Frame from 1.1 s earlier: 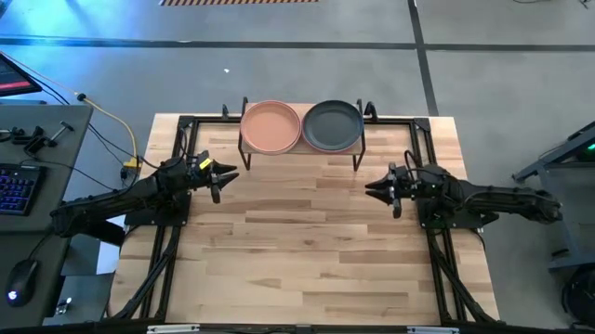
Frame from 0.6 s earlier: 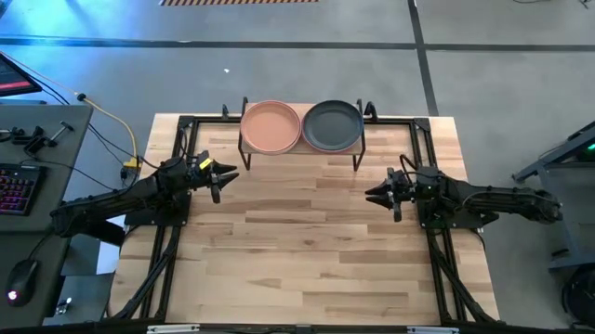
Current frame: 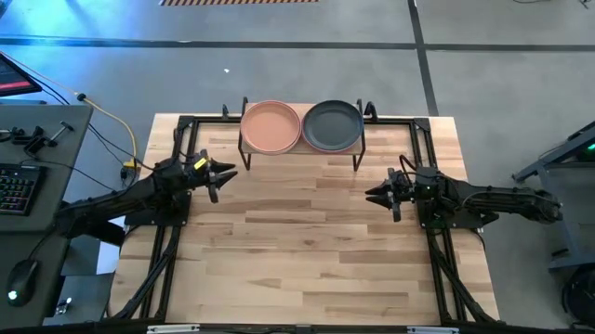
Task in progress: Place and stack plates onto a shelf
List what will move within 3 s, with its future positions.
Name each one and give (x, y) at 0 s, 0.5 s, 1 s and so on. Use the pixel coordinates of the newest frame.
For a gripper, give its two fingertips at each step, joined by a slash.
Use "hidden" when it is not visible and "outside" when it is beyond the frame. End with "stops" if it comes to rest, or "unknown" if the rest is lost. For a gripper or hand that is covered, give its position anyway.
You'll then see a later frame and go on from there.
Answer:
robot's left gripper: (236, 168)/(238, 173) (235, 178)/(235, 184) stops

